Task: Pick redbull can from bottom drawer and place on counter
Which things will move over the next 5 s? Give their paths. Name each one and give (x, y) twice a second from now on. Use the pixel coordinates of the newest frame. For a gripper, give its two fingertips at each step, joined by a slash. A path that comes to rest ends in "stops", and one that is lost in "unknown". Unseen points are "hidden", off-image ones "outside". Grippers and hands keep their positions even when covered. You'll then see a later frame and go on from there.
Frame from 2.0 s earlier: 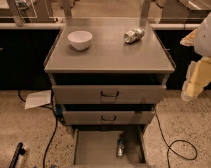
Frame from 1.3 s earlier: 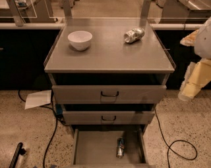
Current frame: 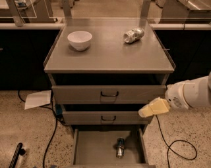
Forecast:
robot gripper with yellow fingers: (140, 114)/(167, 87) (136, 101)/(160, 89) (134, 99)/(156, 92) (131, 111)/(152, 105) (125, 124)/(146, 119) (119, 131)/(139, 127) (112, 138)/(133, 133) (112, 138)/(132, 134) (111, 141)/(131, 136) (108, 144)/(128, 139) (106, 146)/(126, 142)

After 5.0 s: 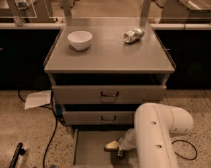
robot gripper with yellow fingers: (106, 146)/(126, 142) (105, 147)/(127, 143) (106, 148)/(129, 143) (107, 148)/(130, 144) (107, 148)/(131, 144) (107, 148)/(131, 144) (108, 148)/(131, 145) (114, 149)/(126, 147) (116, 149)/(125, 148) stops

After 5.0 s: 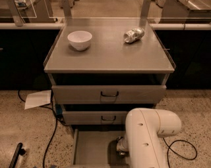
blue and silver Red Bull can: (121, 146) (120, 146) (122, 145) (126, 148) (127, 150) (126, 149) (126, 143) (125, 147) (124, 150) (123, 148) (122, 147)
robot gripper with yellow fingers: (117, 149)/(126, 147) (117, 150)/(125, 147) (119, 149)/(127, 146) (124, 153)/(131, 148) (124, 155)/(132, 150) (124, 154)/(131, 149) (123, 149)/(131, 145) (122, 153)/(131, 148) (121, 158)/(132, 152) (120, 157)/(131, 150) (118, 156)/(131, 148)

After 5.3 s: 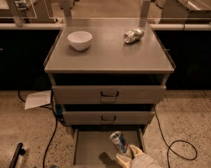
blue and silver Red Bull can: (121, 145) (116, 141) (114, 134) (113, 122) (112, 103) (113, 94) (115, 90) (119, 76) (121, 63) (121, 50) (122, 37)
robot gripper with yellow fingers: (117, 156)/(130, 146) (112, 152)/(126, 141) (110, 144)/(124, 134) (110, 132)/(123, 121) (109, 114)/(124, 102) (111, 105)/(126, 93) (112, 101)/(127, 90) (117, 88)/(131, 75) (119, 75)/(133, 61) (119, 63)/(133, 48) (120, 51)/(133, 36)

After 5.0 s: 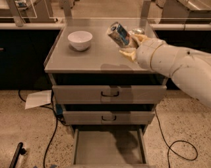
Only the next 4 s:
blue and silver Red Bull can: (122, 37) (124, 36) (126, 35) (127, 34) (126, 39) (124, 43) (123, 46) (122, 48) (121, 50)
robot gripper with yellow fingers: (120, 51)/(133, 36) (121, 49)/(134, 35) (123, 47)/(135, 34) (124, 46)/(136, 35) (122, 50)/(135, 40) (120, 53)/(132, 44) (117, 56)/(135, 44) (114, 59)/(141, 42) (110, 63)/(147, 40)

